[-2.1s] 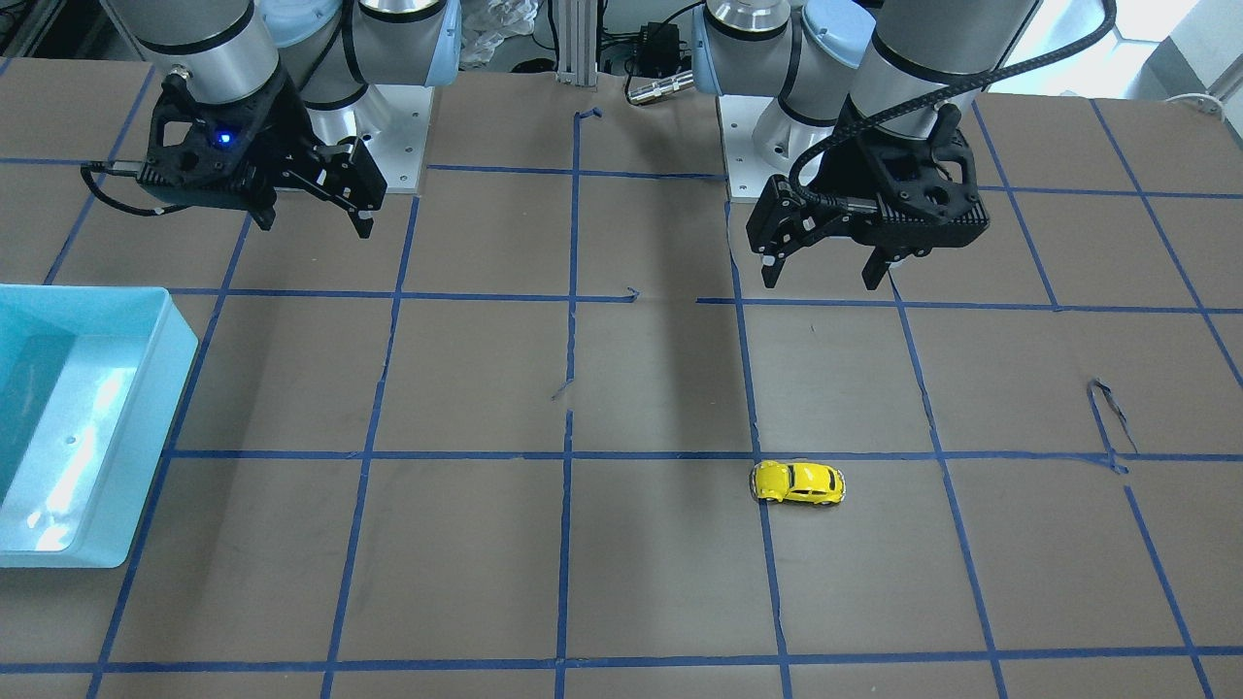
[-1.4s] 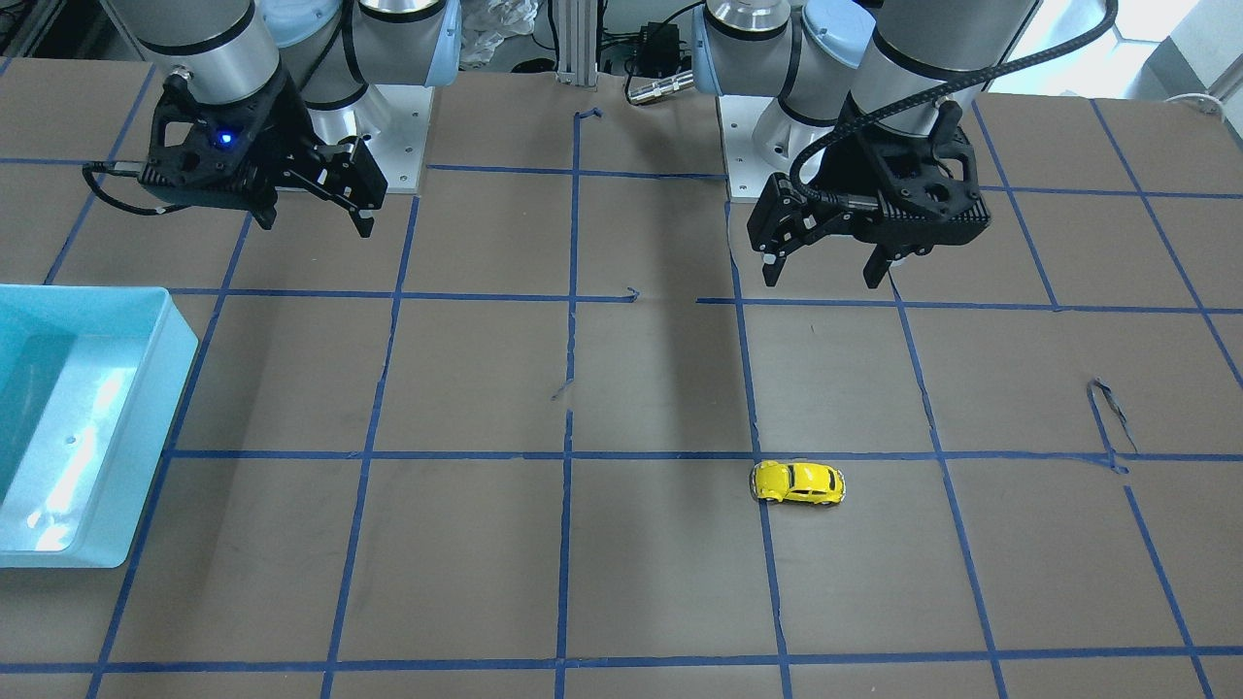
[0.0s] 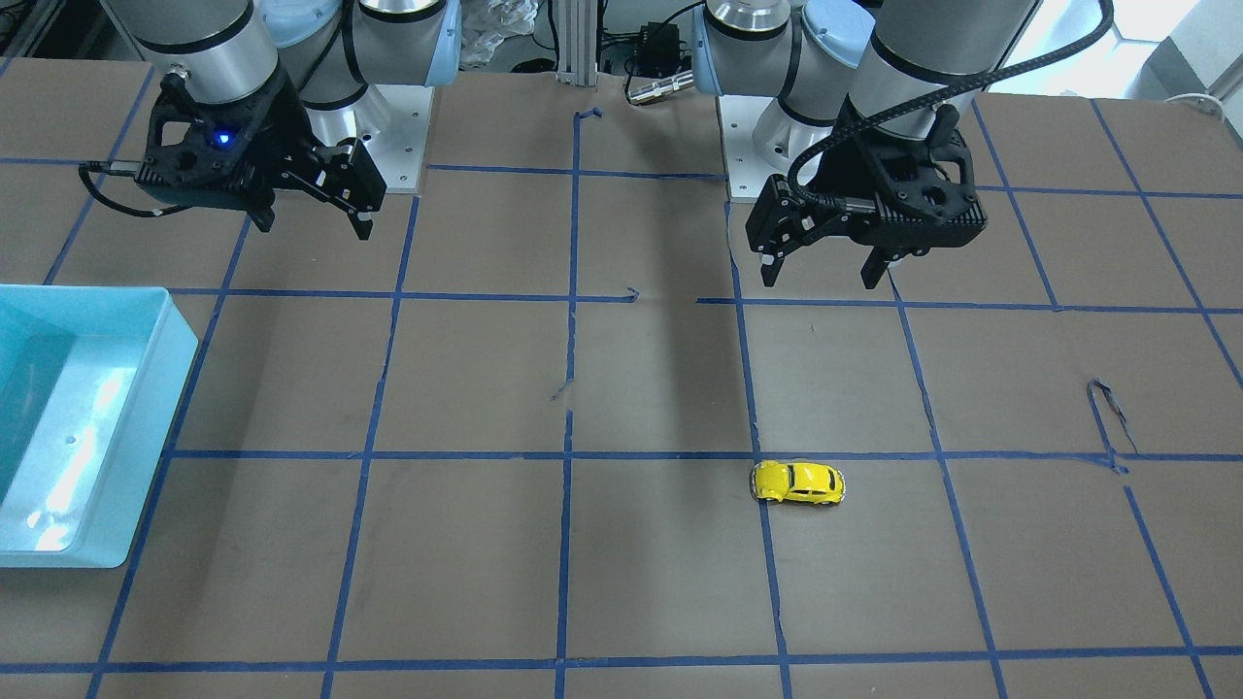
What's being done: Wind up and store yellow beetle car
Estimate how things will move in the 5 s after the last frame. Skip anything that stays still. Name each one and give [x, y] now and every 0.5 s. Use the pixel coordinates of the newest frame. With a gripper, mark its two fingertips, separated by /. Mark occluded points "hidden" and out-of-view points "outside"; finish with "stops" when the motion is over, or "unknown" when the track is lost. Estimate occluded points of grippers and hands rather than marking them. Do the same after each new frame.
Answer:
robot's left gripper: [859, 282]/[769, 279] [855, 285]/[765, 280] [854, 294]/[764, 284] [835, 343]/[755, 303] [788, 428]/[747, 365] [771, 493]/[765, 425] [794, 516]/[796, 448] [805, 513]/[804, 453] [800, 505]/[799, 449] [799, 494]/[798, 463] [797, 498]/[794, 466]

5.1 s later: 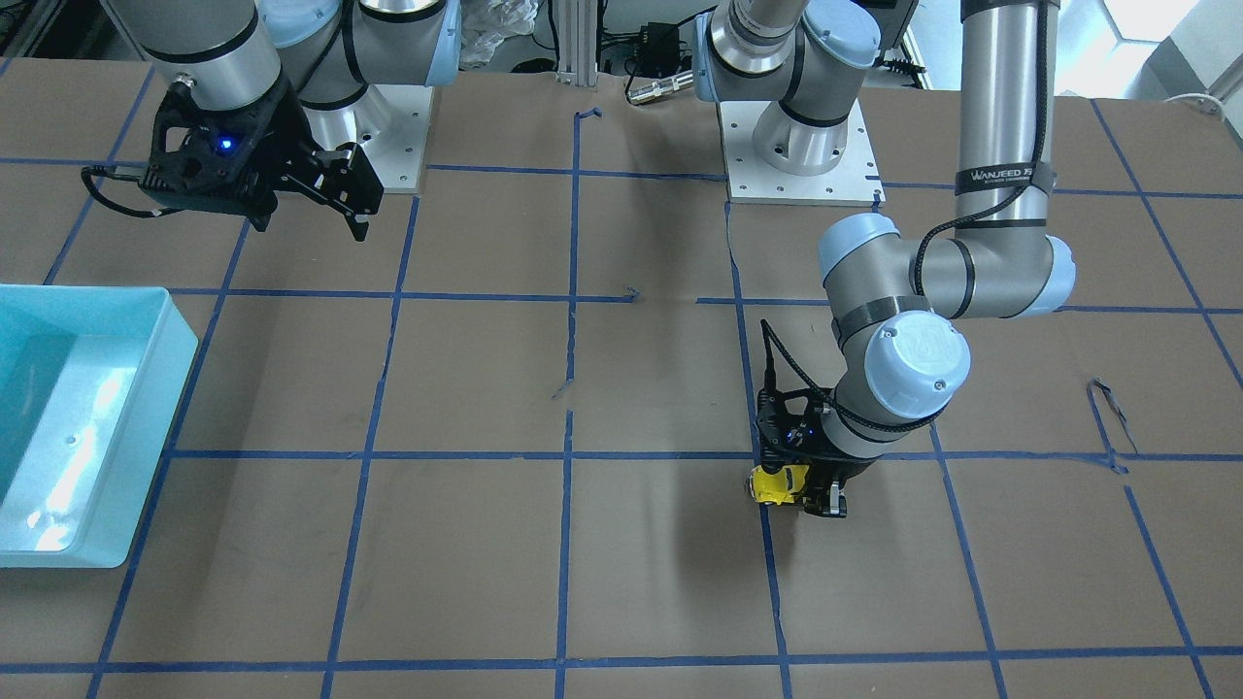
yellow beetle toy car: [792, 485] [794, 485] [804, 486] [814, 487] [828, 488] [842, 489] [852, 489] [861, 489] [867, 489] [874, 489] [857, 488]
robot's left gripper: [797, 498]/[794, 466] [796, 499]/[794, 468] [801, 501]/[799, 470] [820, 500]/[816, 469] [834, 502]/[829, 471] [846, 503]/[841, 472] [859, 504]/[853, 473] [867, 504]/[861, 473] [868, 504]/[863, 473] [881, 503]/[875, 472] [886, 502]/[879, 471]
robot's right gripper: [359, 232]/[270, 223] [364, 232]/[275, 223] [366, 235]/[278, 226] [380, 240]/[294, 234] [384, 250]/[298, 243] [381, 253]/[296, 245] [372, 254]/[284, 245] [361, 254]/[271, 245] [356, 257]/[266, 246] [334, 265]/[244, 251] [320, 259]/[229, 242]

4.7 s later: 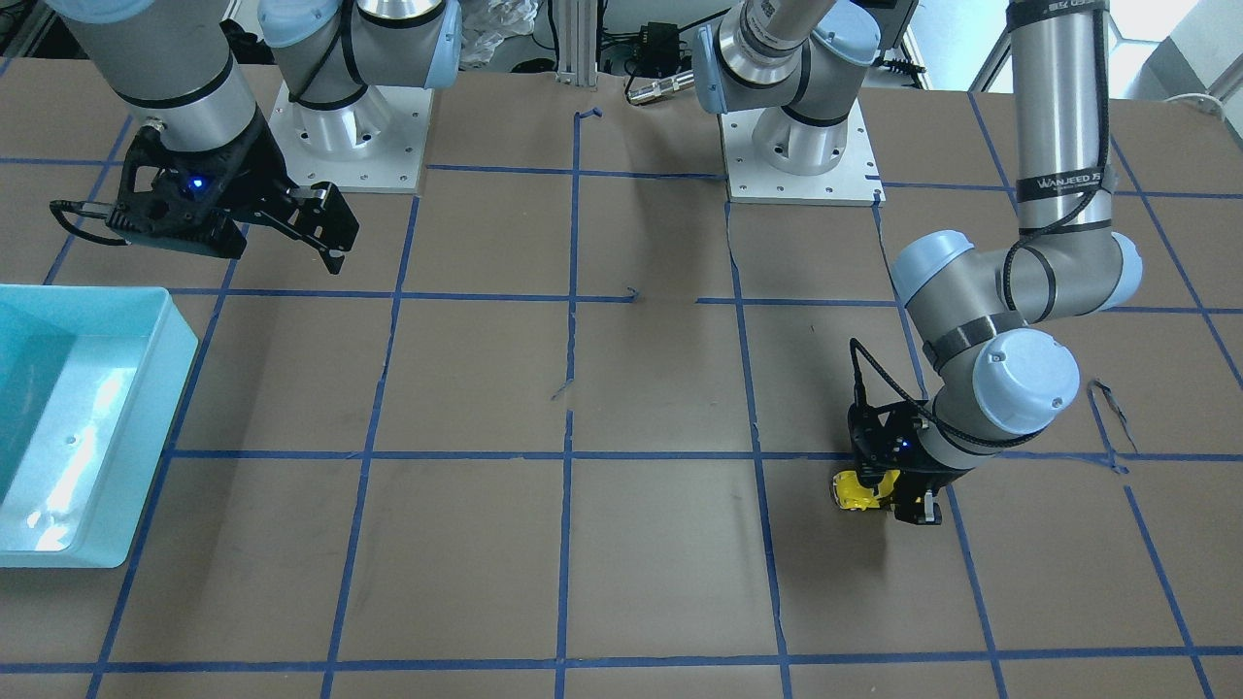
yellow beetle toy car: [876, 489] [848, 488] [819, 486] [664, 485] [487, 487] [318, 489] [217, 491] stops
robot's left gripper: [884, 503]/[878, 472] [885, 502]/[879, 471] [895, 517]/[881, 452] [896, 518]/[881, 451] [896, 518]/[881, 450] [881, 510]/[852, 443] [817, 453]/[754, 399] [817, 354]/[732, 322] [880, 270]/[787, 261] [897, 257]/[802, 250] [896, 245]/[800, 236]
robot's right gripper: [333, 265]/[244, 251] [300, 249]/[205, 229] [342, 275]/[254, 262] [359, 289]/[273, 277] [358, 290]/[273, 279] [361, 289]/[278, 278] [355, 300]/[269, 296] [325, 309]/[236, 333] [301, 356]/[238, 413] [233, 394]/[199, 463] [212, 440]/[195, 510]

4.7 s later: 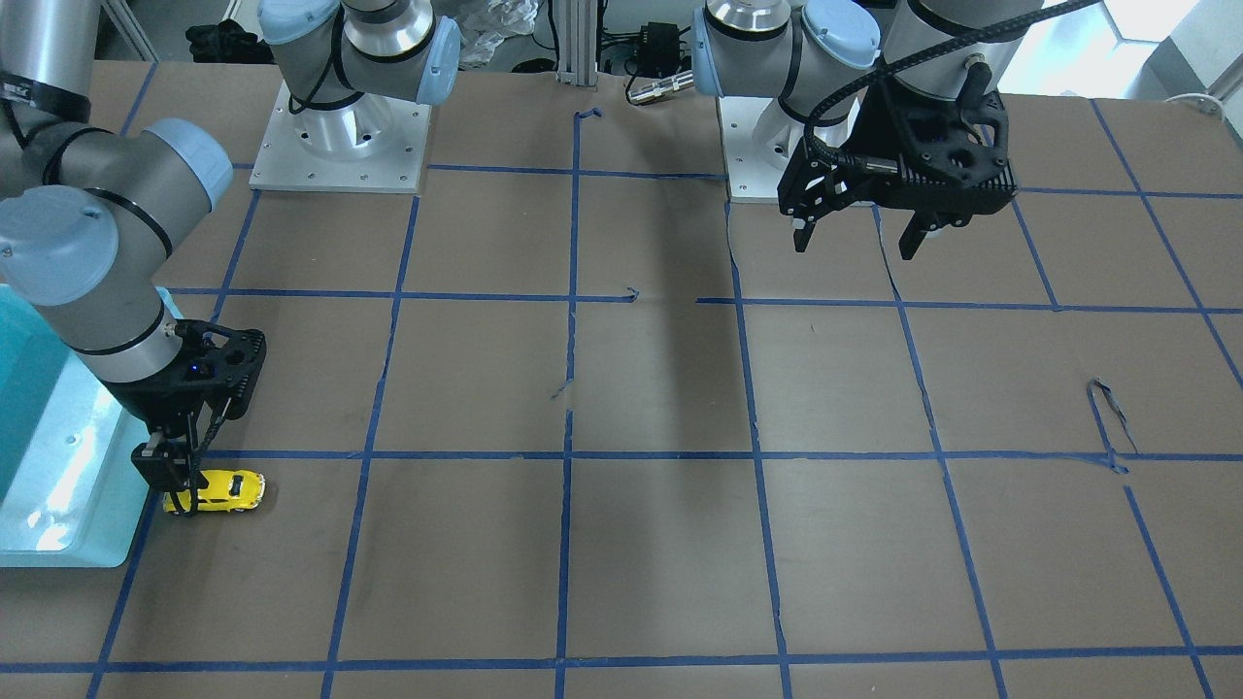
yellow beetle toy car: [214, 491] [214, 491] [214, 491] [212, 493] [204, 498] [173, 485] [98, 438] [23, 391] [29, 396] [46, 409] [53, 411]
robot's right gripper: [224, 409]/[197, 478] [212, 449]/[197, 519] [214, 455]/[199, 525] [222, 460]/[206, 522] [205, 478]/[195, 513] [206, 480]/[194, 516] [135, 426]/[122, 467] outside [7, 389]/outside [42, 393]/[31, 429] [52, 393]/[41, 430]

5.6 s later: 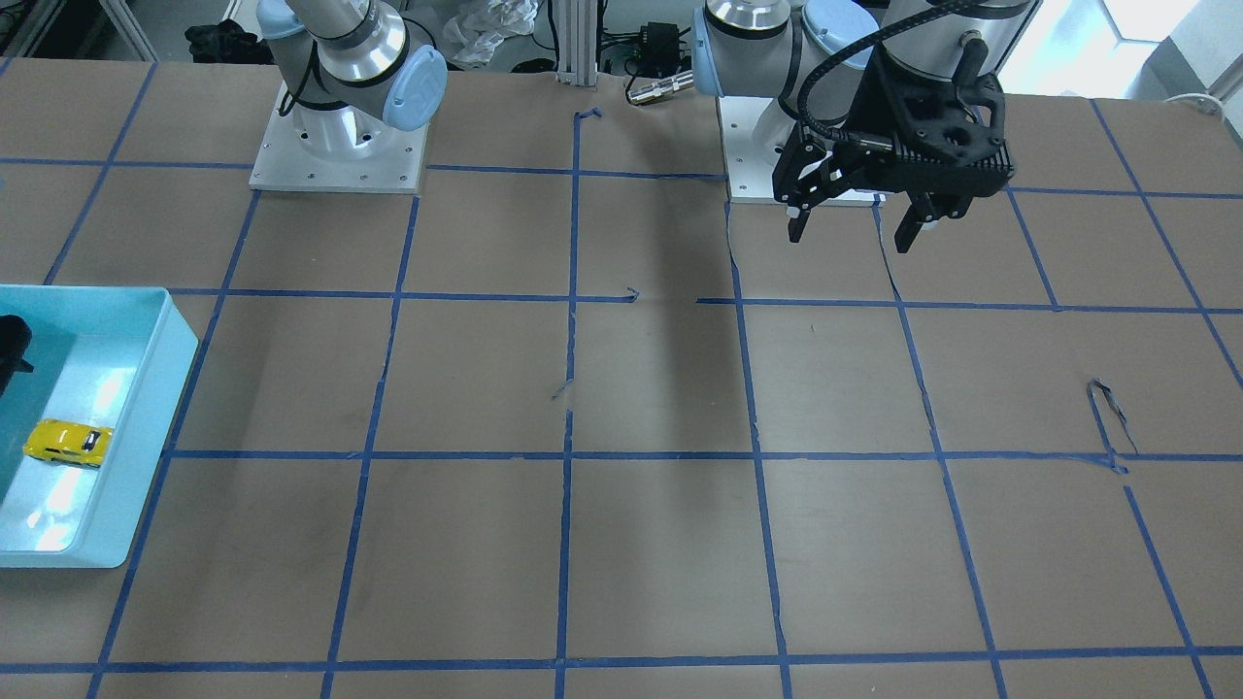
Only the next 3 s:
robot's right gripper: [14, 357]/outside [51, 294]/outside [141, 295]/[36, 309] [288, 294]/[199, 280] [343, 278]/[256, 262] [354, 267]/[268, 253] [347, 265]/[261, 250]

